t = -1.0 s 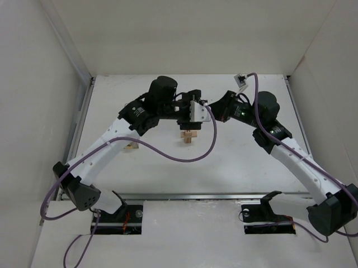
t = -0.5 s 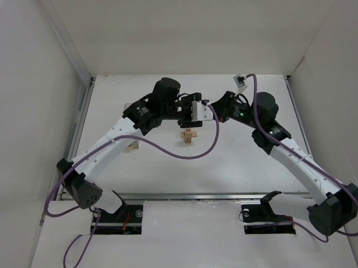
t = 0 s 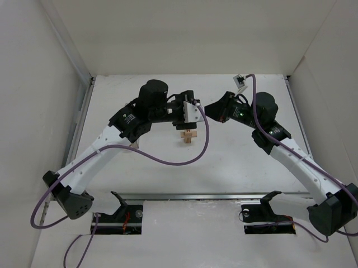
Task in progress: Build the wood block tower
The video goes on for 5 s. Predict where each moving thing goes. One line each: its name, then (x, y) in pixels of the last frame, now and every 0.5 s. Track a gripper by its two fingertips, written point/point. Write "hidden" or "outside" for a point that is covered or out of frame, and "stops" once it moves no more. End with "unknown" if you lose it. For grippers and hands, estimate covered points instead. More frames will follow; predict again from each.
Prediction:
robot's left gripper: (198, 103)/(199, 119) (199, 108)/(200, 120) (198, 106)/(200, 120) (199, 106)/(200, 116) (198, 108)/(199, 116) (189, 112)/(190, 119) (188, 120)/(189, 126) (186, 128)/(188, 133) stops
robot's right gripper: (199, 109)/(200, 109) (199, 108)/(200, 108) (199, 107)/(201, 107) (199, 108)/(200, 108) (199, 108)/(201, 108) (209, 108)/(219, 110) (221, 114)/(235, 117) (225, 118)/(239, 121) (226, 119)/(241, 122) stops

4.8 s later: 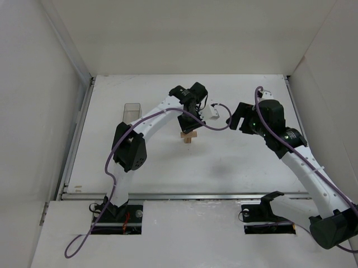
robot's left gripper: (185, 128)/(187, 134) (186, 127)/(188, 132) (186, 127)/(187, 133) (186, 127)/(187, 133) (186, 127)/(187, 132) (185, 127)/(187, 133) (186, 128)/(187, 133) (186, 128)/(187, 134) (185, 124)/(188, 138) (174, 97)/(184, 112) (104, 90)/(126, 91)
robot's right gripper: (227, 120)/(242, 123) (227, 121)/(242, 124) (228, 120)/(243, 123) (228, 120)/(243, 123) (228, 121)/(243, 124) (228, 121)/(243, 124) (228, 121)/(243, 124) (228, 121)/(243, 124) (228, 121)/(243, 124) (235, 116)/(254, 121) (272, 111)/(292, 125)

